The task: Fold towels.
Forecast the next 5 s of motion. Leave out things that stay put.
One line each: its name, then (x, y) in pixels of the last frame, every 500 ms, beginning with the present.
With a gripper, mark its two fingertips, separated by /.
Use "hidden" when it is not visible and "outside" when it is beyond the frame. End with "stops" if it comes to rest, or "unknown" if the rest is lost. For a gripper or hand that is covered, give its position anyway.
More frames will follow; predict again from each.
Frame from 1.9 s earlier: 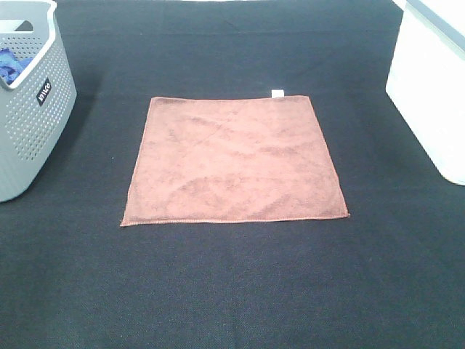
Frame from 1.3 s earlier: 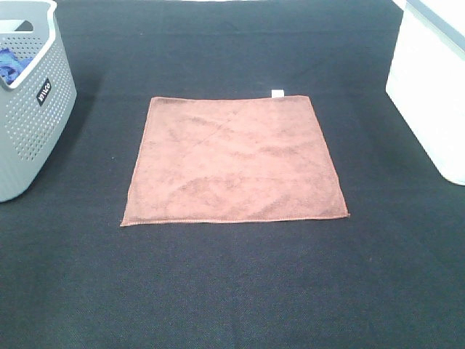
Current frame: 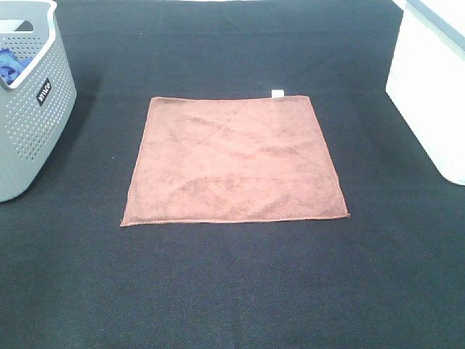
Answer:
left gripper: outside outside outside outside outside (77, 168)/(78, 185) (113, 158)/(119, 178) (130, 192)/(101, 206) (161, 196)/(129, 207) (172, 199)/(167, 202) (151, 202)/(148, 205)
right gripper: outside outside outside outside outside (406, 172)/(456, 185) (354, 172)/(401, 187) (336, 174)/(378, 189) (313, 180)/(349, 196) (303, 186)/(319, 189) (314, 194)/(321, 193)

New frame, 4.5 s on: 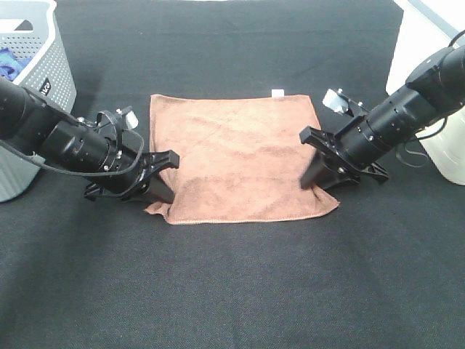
salmon-pink towel: (238, 160) (233, 161) (230, 177) (230, 157) (230, 140) (230, 142) (230, 144) (231, 144) (231, 144) (199, 135) (212, 135)
left gripper: (173, 199)/(169, 202) (150, 203)/(146, 206) (136, 217)/(132, 219) (145, 166)/(141, 168) (155, 122)/(146, 125) (157, 125)/(131, 131) (159, 128)/(120, 137) (157, 135)/(135, 141) (155, 142)/(150, 145) (126, 101)/(122, 103) (191, 91)/(186, 93)
right gripper: (302, 187)/(317, 188) (315, 194)/(321, 194) (324, 201)/(329, 201) (312, 155)/(317, 155) (301, 117)/(311, 118) (305, 123)/(334, 128) (308, 128)/(353, 137) stops

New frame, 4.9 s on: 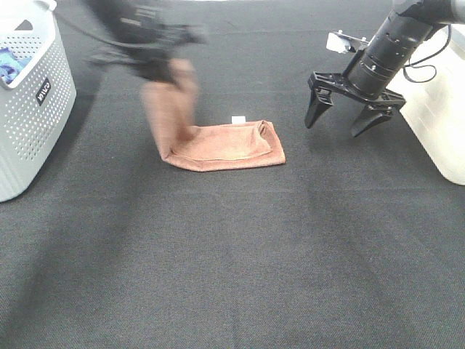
salmon-pink towel: (207, 133) (224, 142) (227, 144) (228, 144) stops
left gripper: (177, 82)/(173, 84) (228, 114)/(223, 116) (266, 97)/(247, 109) (247, 58)/(218, 75) (190, 55)/(168, 69) (188, 57)/(165, 71) (187, 59)/(164, 72) (179, 49)/(155, 57) outside outside outside
right gripper: (307, 127)/(352, 136) (305, 126)/(350, 136) (304, 125)/(349, 135) (265, 98)/(311, 113) (187, 98)/(224, 121) (227, 114)/(255, 133) (255, 119)/(285, 140) (279, 105)/(316, 124) (334, 51)/(387, 55) (392, 92)/(444, 88) outside

